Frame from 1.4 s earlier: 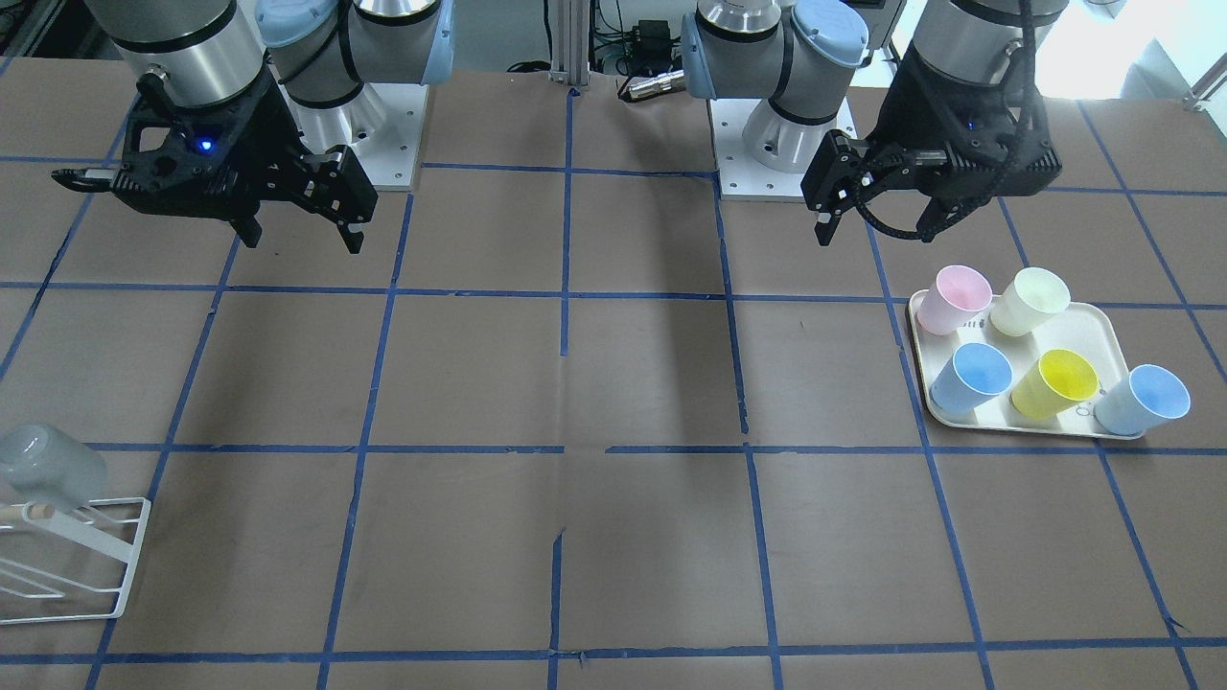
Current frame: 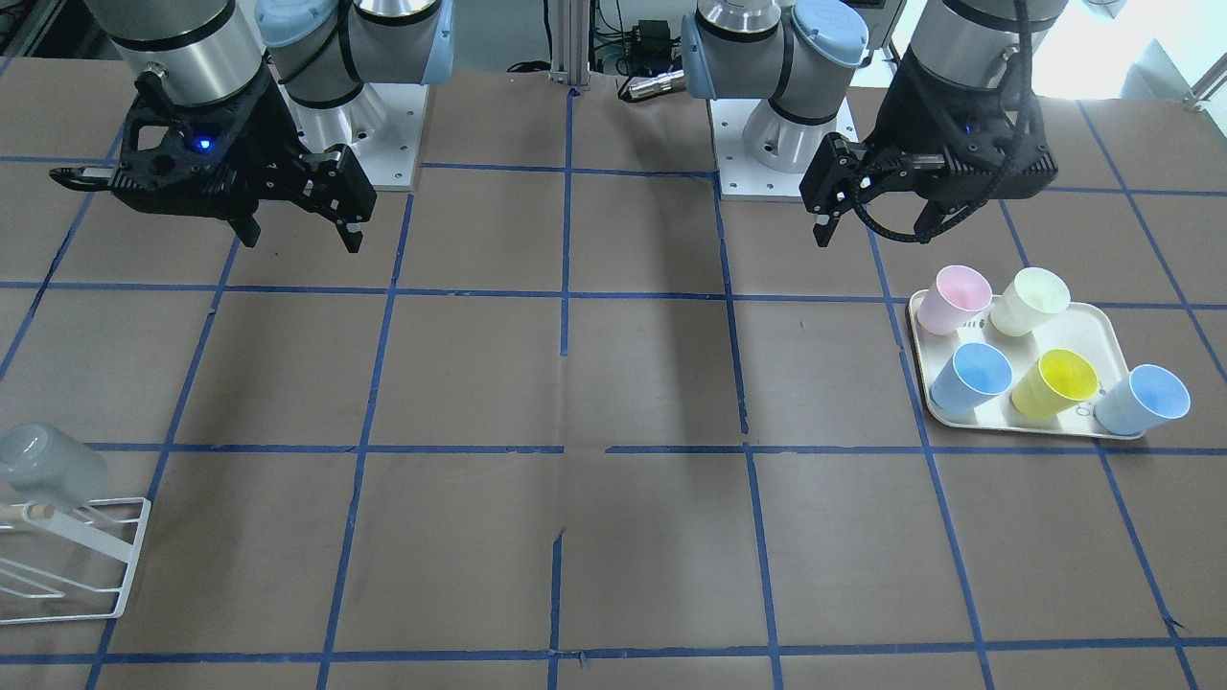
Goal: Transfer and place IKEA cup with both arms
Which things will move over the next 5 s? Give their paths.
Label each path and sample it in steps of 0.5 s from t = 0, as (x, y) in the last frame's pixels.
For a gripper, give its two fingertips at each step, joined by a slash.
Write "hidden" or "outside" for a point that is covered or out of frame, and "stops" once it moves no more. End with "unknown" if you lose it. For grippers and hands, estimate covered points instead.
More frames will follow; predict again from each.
robot's right gripper: (352, 246)/(259, 240) (351, 247)/(258, 241) (351, 247)/(258, 241) (351, 247)/(258, 241) (351, 247)/(258, 241) (345, 261)/(253, 255) (223, 353)/(129, 347) (62, 392)/outside (62, 417)/outside (69, 445)/outside (71, 449)/outside

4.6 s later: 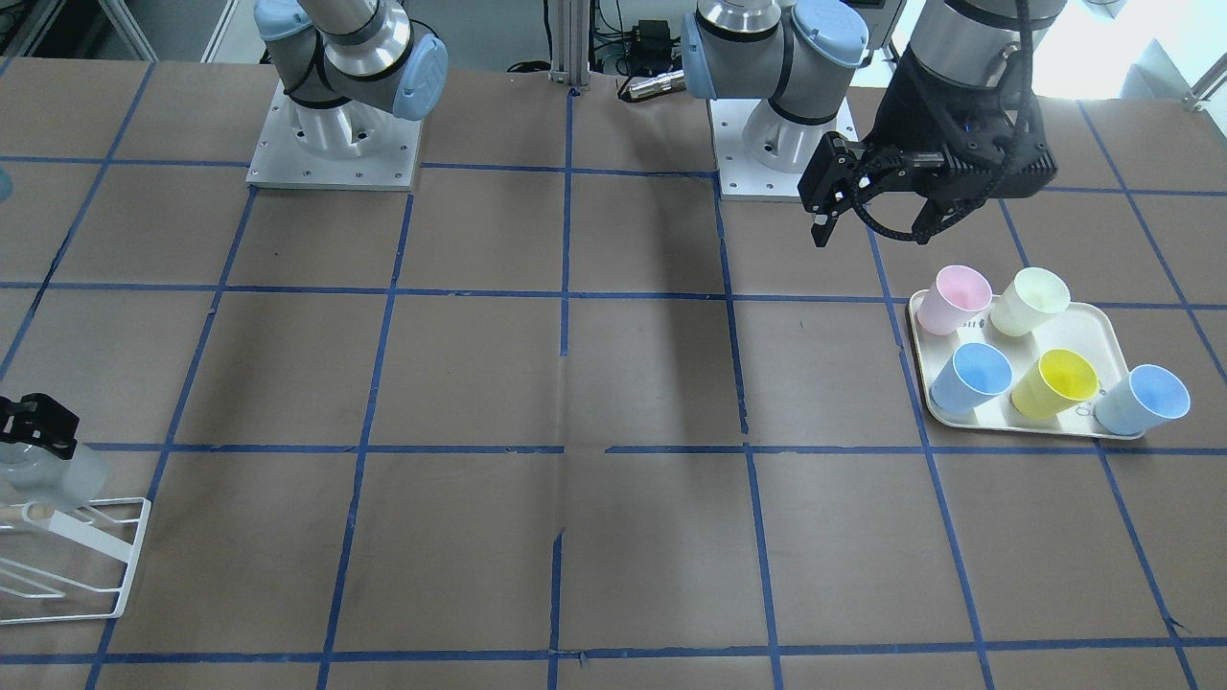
pale grey IKEA cup: (52, 466) (53, 460) (61, 419) (69, 377) (208, 327) (374, 274) (516, 229) (577, 207) (610, 194) stops
robot's left gripper: (913, 239)/(821, 242) (913, 240)/(821, 242) (912, 240)/(820, 242) (900, 237)/(808, 237) (914, 220)/(823, 215) (909, 244)/(854, 220) (806, 289)/(790, 256) (703, 286)/(704, 245) (654, 277)/(665, 236) (639, 259)/(654, 213) (632, 238)/(645, 189)
robot's right gripper: (69, 447)/outside (69, 449)/outside (49, 438)/outside (54, 357)/outside (220, 282)/(179, 304) (352, 231)/(351, 264) (497, 189)/(498, 227) (556, 174)/(552, 209) (577, 168)/(571, 200) stops

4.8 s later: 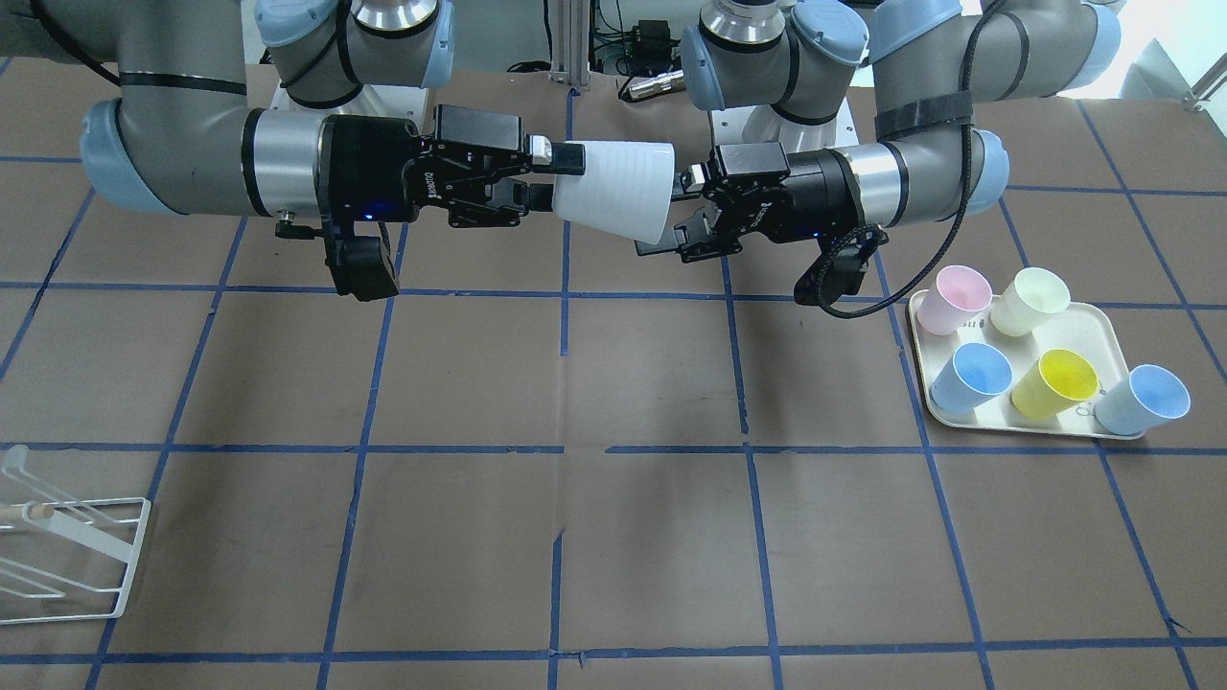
pale grey IKEA cup: (617, 188) (617, 186) (615, 187) (612, 188) (609, 189) (699, 198) (836, 210) (973, 222) (1038, 240) (1082, 260) (1127, 280)
robot's left gripper: (633, 244)/(647, 194) (630, 239)/(639, 203) (628, 223)/(631, 213) (629, 211)/(629, 210) (632, 211)/(632, 210) (678, 241)/(678, 239) (829, 257)/(828, 256) (1006, 238)/(1004, 238) (1155, 214)/(1153, 213) (1187, 242)/(1186, 241) (1168, 280)/(1167, 280)
robot's right gripper: (582, 163)/(574, 196) (582, 160)/(574, 194) (582, 161)/(574, 195) (578, 160)/(570, 200) (563, 155)/(552, 202) (458, 184)/(440, 223) (374, 245)/(318, 263) (333, 287)/(247, 282) (327, 301)/(236, 293) (317, 304)/(225, 297) (317, 296)/(223, 289)

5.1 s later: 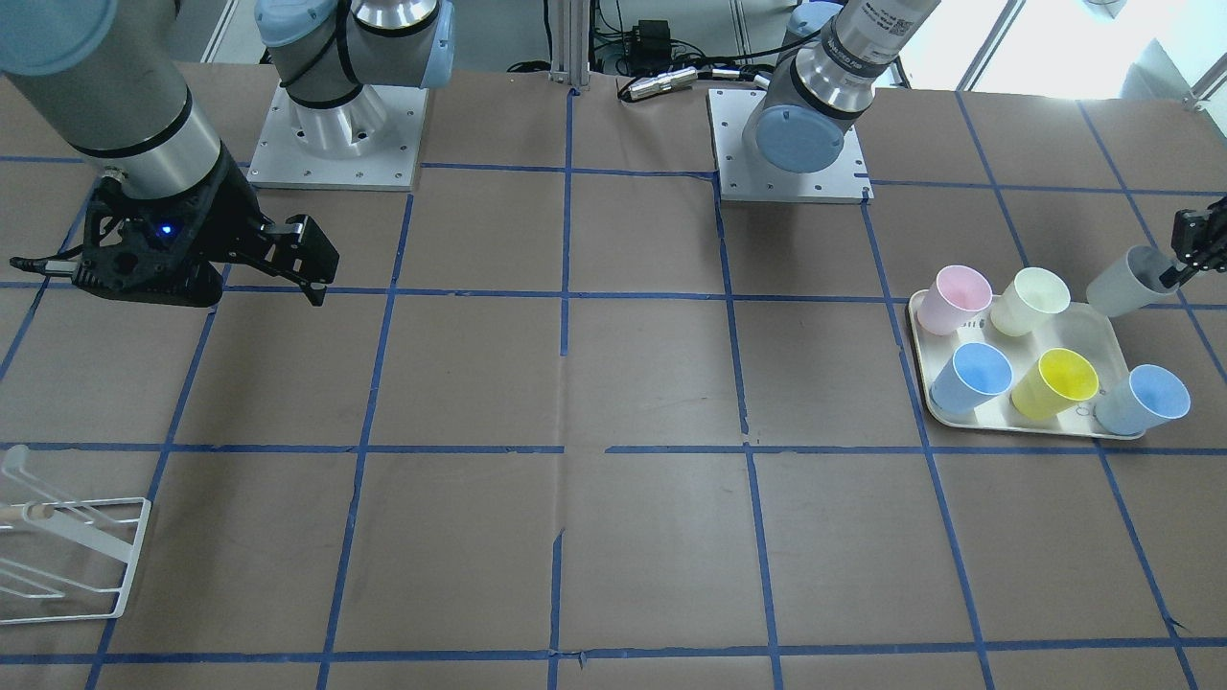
pale grey IKEA cup: (1131, 282) (1123, 295) (1117, 305) stops
robot's left gripper: (1167, 284)/(1166, 283) (1162, 304)/(1161, 303) (1147, 308)/(1146, 307) (1147, 311)/(1146, 310) (1148, 315)/(1146, 314) (1158, 313)/(1132, 304) (1214, 291)/(1153, 272) (1179, 290)/(1104, 274) (1023, 296)/(935, 299) (892, 251)/(801, 255) (881, 245)/(789, 250)

